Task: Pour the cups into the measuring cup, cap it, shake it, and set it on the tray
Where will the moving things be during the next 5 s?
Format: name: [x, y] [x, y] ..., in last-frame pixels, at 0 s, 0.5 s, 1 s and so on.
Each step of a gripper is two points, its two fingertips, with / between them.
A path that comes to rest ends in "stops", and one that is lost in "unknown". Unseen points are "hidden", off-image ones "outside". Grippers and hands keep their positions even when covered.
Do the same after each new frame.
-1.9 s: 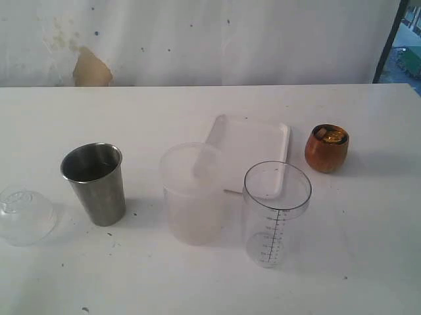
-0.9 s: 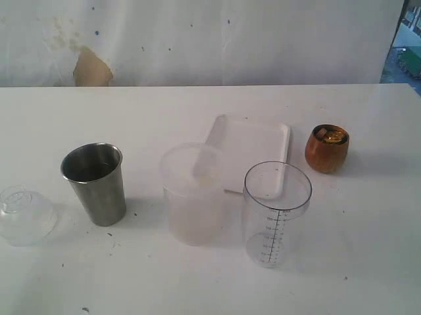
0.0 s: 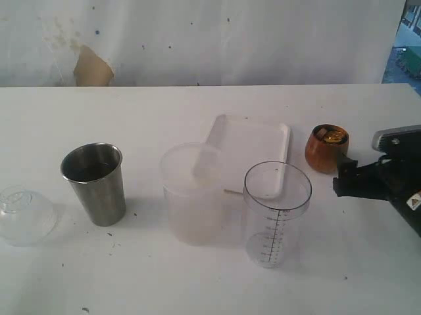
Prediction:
brown wooden cup: [326, 149] [328, 146] [329, 145] [330, 144] [333, 144] [342, 118] [330, 91] [316, 93] [305, 110] stops
gold coins and brown blocks: [329, 140] [330, 137] [330, 136] hidden hidden [345, 110] [335, 82] [320, 86] [306, 106] stops
robot's right gripper: [336, 153]/[394, 142] [311, 147]/[359, 137] [308, 135]/[355, 127] [305, 141]/[351, 133] [310, 141]/[346, 135] [315, 119]/[355, 109] [289, 91]/[330, 66] [278, 130]/[310, 92] [267, 133]/[291, 84] [277, 131]/[294, 84] [271, 136]/[284, 83]

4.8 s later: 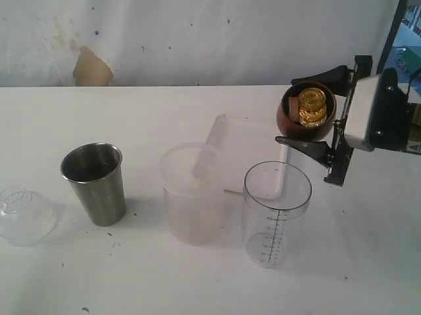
brown wooden cup: [306, 112] [298, 110] [292, 113] [290, 119] [287, 127] [287, 127] [288, 129] [288, 133] [287, 136] stops
gold coins and brown blocks: [308, 108] [299, 110] [293, 116] [291, 122] [289, 130] [289, 130] [290, 134] [290, 139] [289, 145] [288, 150] [286, 155]
robot's right gripper: [275, 138]/[288, 88] [273, 138]/[283, 85] [264, 137]/[272, 83] [265, 156]/[263, 101] [261, 156]/[260, 99] [261, 156]/[260, 99] [265, 155]/[262, 102] [266, 159]/[259, 109] [265, 157]/[255, 111] [266, 154]/[254, 113] [266, 159]/[253, 123]

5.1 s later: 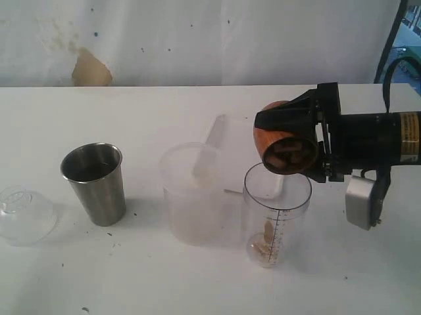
brown wooden cup: [285, 137] [285, 137] [284, 136] [282, 136] [283, 114] [275, 115] [266, 137] [266, 143] [268, 135] [281, 104] [297, 69]
gold coins and brown blocks: [285, 156] [275, 198] [265, 239] stops
robot's right gripper: [266, 159]/[253, 124] [267, 156]/[252, 129] [268, 150]/[252, 136] [267, 148]/[251, 146] [267, 120]/[255, 95] [252, 123]/[239, 98] [250, 143]/[235, 142] [254, 148]/[237, 154] [254, 140]/[237, 144] [258, 112]/[250, 70] [268, 81]/[293, 29]

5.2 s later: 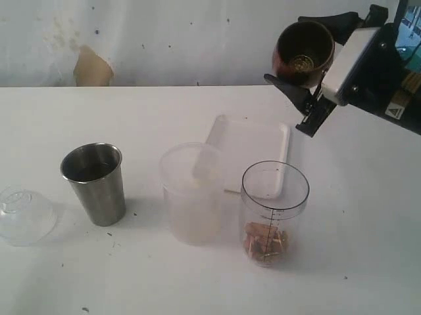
brown wooden cup: [303, 55] [319, 57] [332, 70] [338, 101] [345, 133] [344, 136] stops
robot's right gripper: [264, 76]/[293, 26] [258, 67]/[290, 43] [330, 82]/[373, 76] [325, 134]/[361, 127] [320, 130]/[356, 125] [316, 130]/[359, 124] [323, 109]/[369, 102] [361, 59]/[366, 58] [419, 31]/[419, 31] outside outside

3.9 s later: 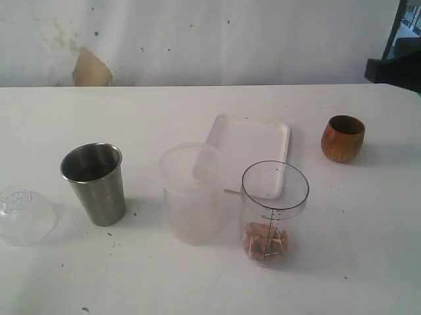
robot's left gripper: outside outside outside outside outside outside outside outside outside outside/[44, 211] [32, 201]/[82, 230]
robot's right gripper: [399, 41]/[399, 41] outside outside outside outside outside stops

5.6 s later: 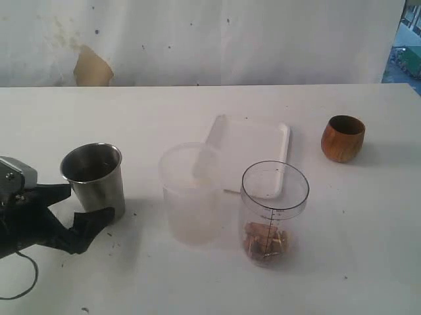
stainless steel cup: [95, 183] [95, 183] [95, 183] [95, 183] [93, 180] [92, 168] [114, 145] [169, 106] [224, 66] [247, 89] [253, 94]
robot's left gripper: [73, 192]/[113, 215] [83, 172]/[122, 196] [90, 176]/[126, 200] [96, 173]/[131, 197] [102, 177]/[127, 195] [104, 177]/[128, 198] [108, 122]/[132, 136] [179, 60]/[204, 82] [232, 66]/[257, 88] [250, 87]/[268, 118] [260, 88]/[273, 126]

